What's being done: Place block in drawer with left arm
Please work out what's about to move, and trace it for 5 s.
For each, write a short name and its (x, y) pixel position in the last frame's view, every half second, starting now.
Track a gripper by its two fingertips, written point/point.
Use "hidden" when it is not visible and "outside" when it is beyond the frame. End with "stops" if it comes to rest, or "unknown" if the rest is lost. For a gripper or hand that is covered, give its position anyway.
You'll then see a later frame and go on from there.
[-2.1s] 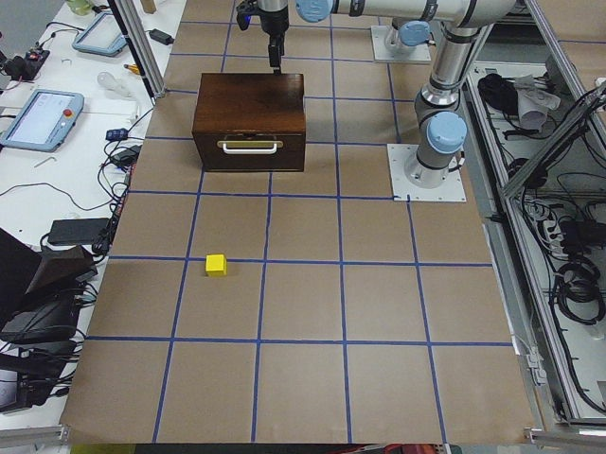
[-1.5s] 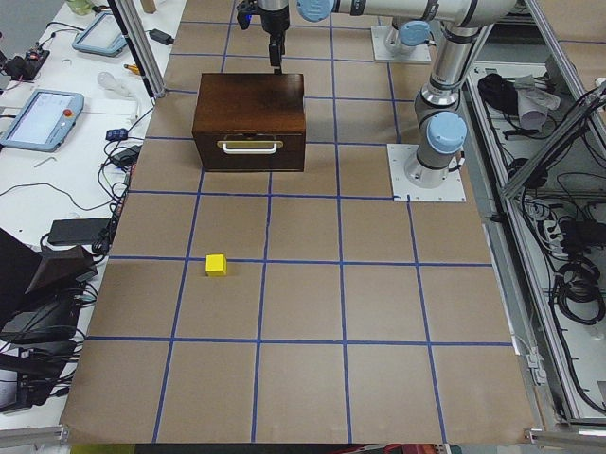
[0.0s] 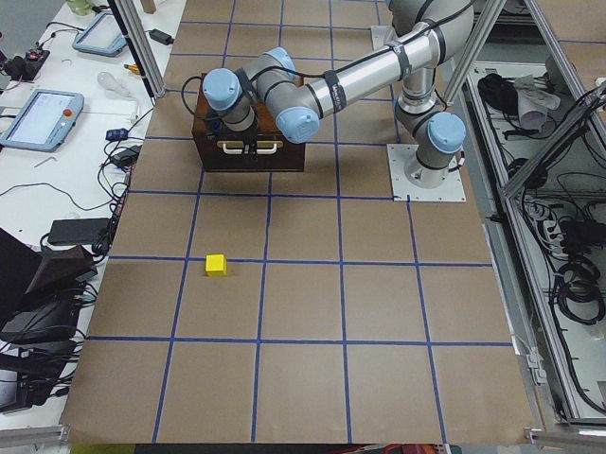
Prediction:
wooden drawer with white handle: (250, 127) (250, 127) (250, 127) (250, 127) (250, 127) (250, 127) (250, 127) (250, 127) (250, 132) (249, 137) (249, 143)
robot's left gripper: (257, 157)/(258, 130) (258, 168)/(260, 141) (258, 172)/(260, 146) (261, 173)/(261, 148) (260, 174)/(260, 148) (259, 175)/(259, 149) (258, 176)/(259, 150) (255, 178)/(256, 152) (252, 183)/(254, 157) (252, 190)/(253, 164) (251, 199)/(251, 172)

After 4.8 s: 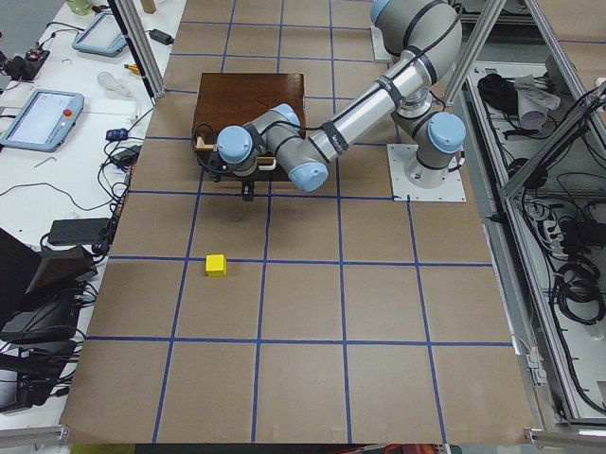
wooden drawer with white handle: (249, 140) (249, 148) (249, 154) stops
robot's left gripper: (251, 194)/(252, 168) (250, 204)/(250, 177) (252, 212)/(251, 185) (251, 213)/(251, 186) (249, 207)/(248, 179) (239, 217)/(241, 189) (222, 244)/(230, 216) (208, 261)/(228, 237) (195, 268)/(223, 255) (195, 267)/(225, 260) (201, 265)/(230, 261)

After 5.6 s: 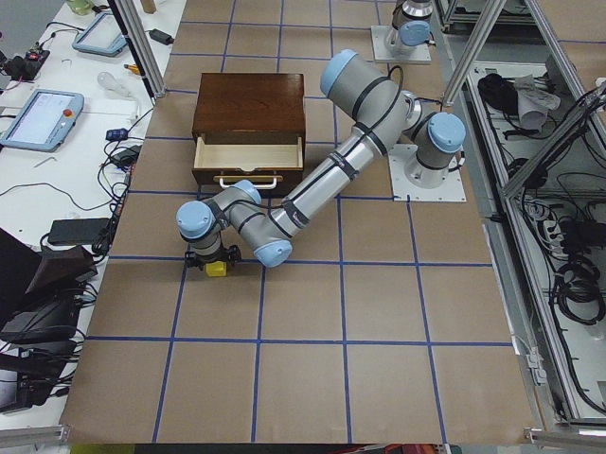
yellow block: (216, 265) (216, 265) (215, 265) (214, 262) (214, 255) (215, 239) (228, 191) (239, 153) (244, 148) (245, 151) (247, 154)
robot's left gripper: (204, 267)/(233, 263) (205, 268)/(232, 264) (209, 266)/(226, 264) (209, 265)/(225, 264) (206, 262)/(223, 261) (210, 233)/(228, 232) (219, 177)/(237, 177) (234, 155)/(251, 155) (238, 149)/(255, 149) (240, 153)/(256, 154) (244, 156)/(260, 157)

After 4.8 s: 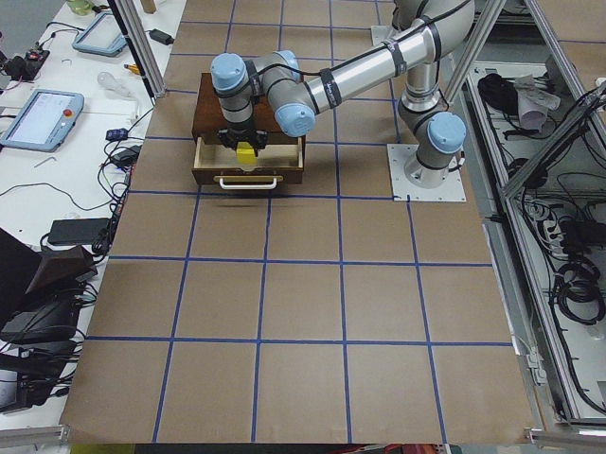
robot's left gripper: (242, 155)/(258, 155) (244, 158)/(260, 158) (243, 156)/(259, 157) (240, 157)/(260, 158) (235, 145)/(263, 144) (243, 111)/(271, 106) (256, 80)/(282, 70) (263, 78)/(282, 62) (266, 81)/(276, 63) (266, 74)/(272, 55) (269, 75)/(274, 55)

